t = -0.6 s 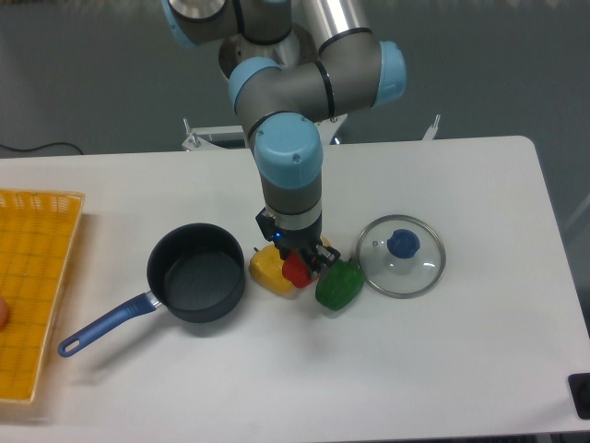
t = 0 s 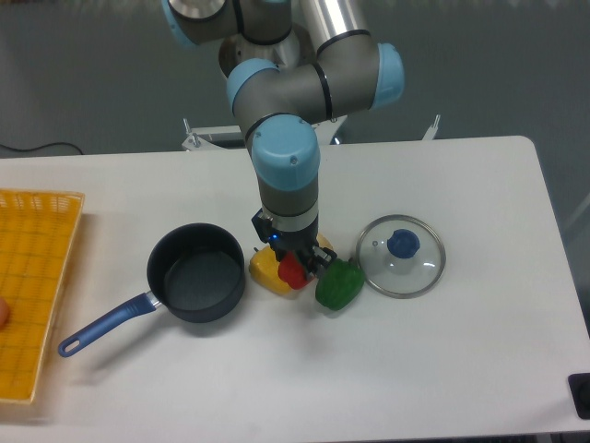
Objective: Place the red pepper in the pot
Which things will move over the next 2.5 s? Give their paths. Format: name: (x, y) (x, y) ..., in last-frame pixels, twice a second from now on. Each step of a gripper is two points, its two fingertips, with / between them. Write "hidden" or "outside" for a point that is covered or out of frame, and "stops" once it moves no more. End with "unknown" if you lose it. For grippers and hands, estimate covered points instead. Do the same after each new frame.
red pepper: (293, 270) (264, 271) (235, 272) (207, 273) (186, 275) (180, 282)
gripper: (309, 276)/(282, 258) (299, 276)/(272, 259) (254, 277)/(227, 262) (220, 275)/(193, 259) (197, 279)/(171, 264) (191, 282)/(164, 265)

